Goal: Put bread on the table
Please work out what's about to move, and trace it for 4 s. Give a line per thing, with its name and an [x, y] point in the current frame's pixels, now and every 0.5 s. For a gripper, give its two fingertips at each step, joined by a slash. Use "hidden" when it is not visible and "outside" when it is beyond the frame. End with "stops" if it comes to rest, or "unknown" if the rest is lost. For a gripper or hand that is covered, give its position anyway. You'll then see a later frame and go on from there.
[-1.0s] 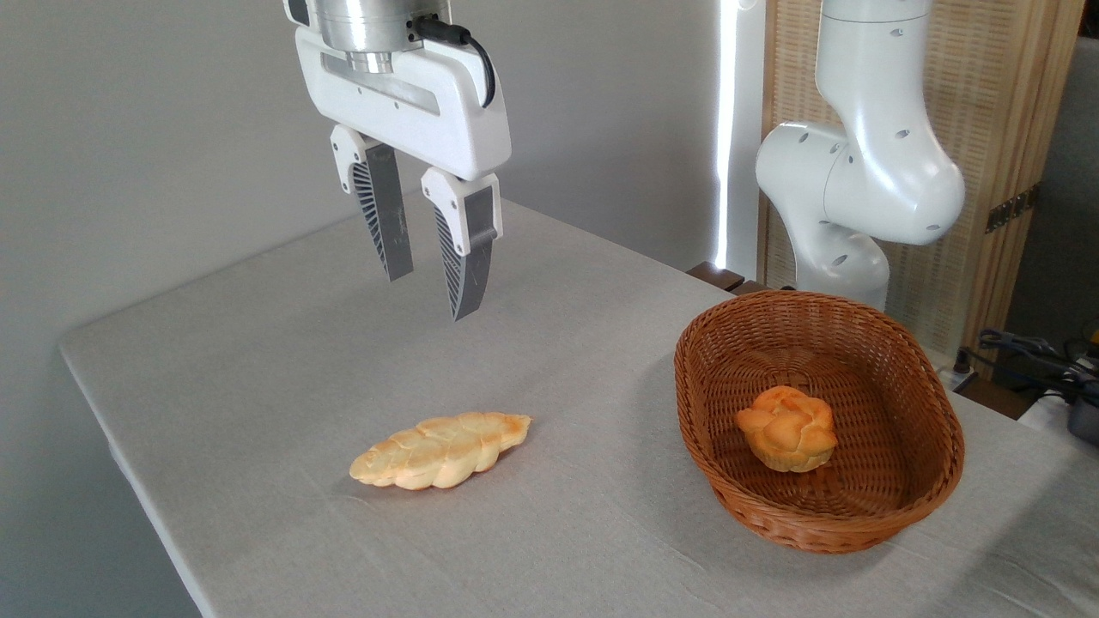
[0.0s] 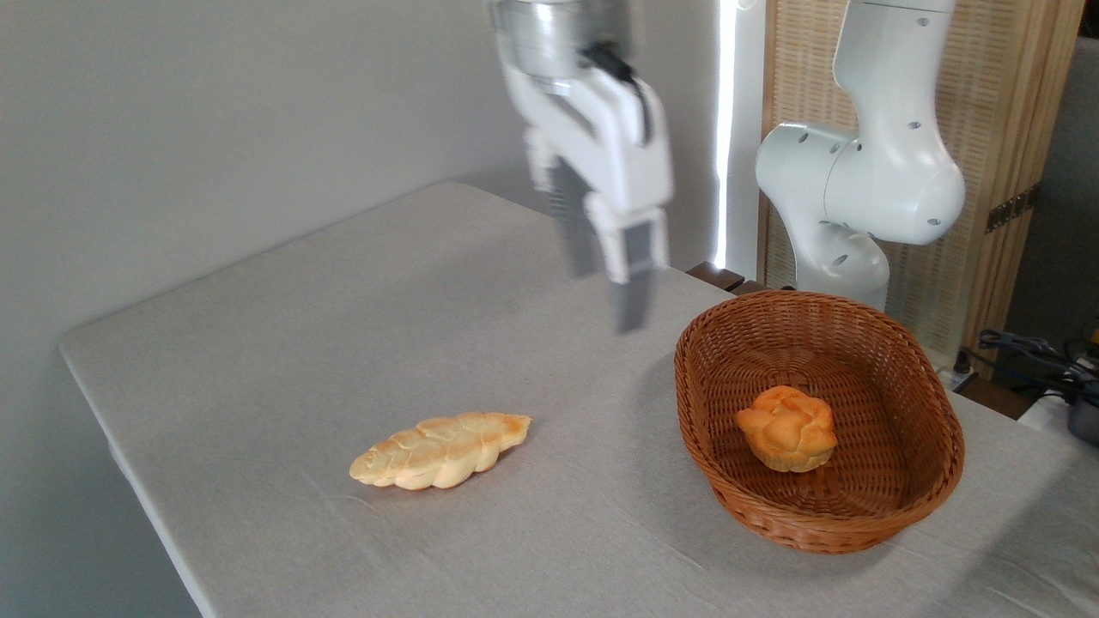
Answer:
round orange bread bun: [788, 427] [788, 427] [788, 429] [787, 426] [782, 414] [701, 406] [549, 448] [525, 542] [525, 542]
robot gripper: [630, 330]/[582, 273] [814, 398]/[771, 342] [799, 455]/[769, 400] [799, 451]/[775, 407] [791, 432]/[770, 395] [714, 415]/[689, 381] [573, 449]/[539, 414] [554, 521]/[500, 470] [517, 469]/[452, 421]

